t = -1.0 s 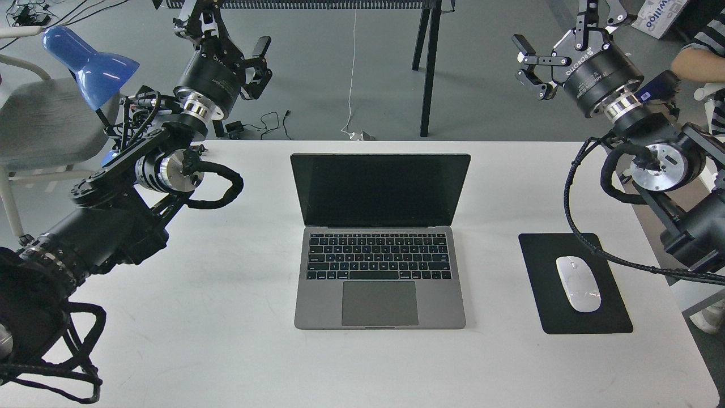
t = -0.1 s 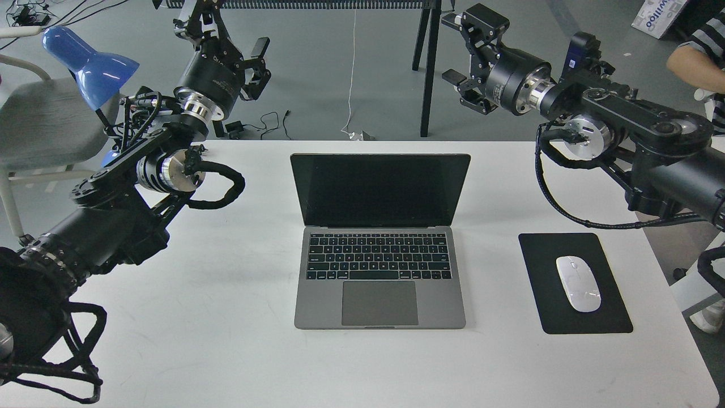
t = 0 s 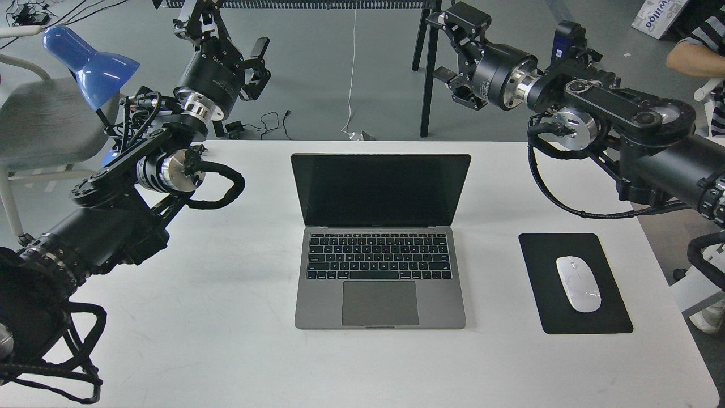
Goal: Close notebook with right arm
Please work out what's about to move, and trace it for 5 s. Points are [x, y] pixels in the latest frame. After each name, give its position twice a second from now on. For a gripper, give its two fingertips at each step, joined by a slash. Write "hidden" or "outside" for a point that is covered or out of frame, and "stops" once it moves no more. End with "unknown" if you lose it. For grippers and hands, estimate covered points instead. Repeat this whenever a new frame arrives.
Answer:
gray laptop: [381, 241] [381, 241] [381, 243] [381, 251] [381, 267] [381, 277] stops
robot's right gripper: [420, 25]/[430, 73] [366, 84]/[397, 111] [357, 116]/[390, 140] [346, 142]/[379, 166] [333, 190]/[369, 206] [338, 265]/[376, 270] [347, 302]/[385, 303] [355, 321]/[393, 321] [364, 296]/[401, 297] [357, 45]/[378, 86] outside

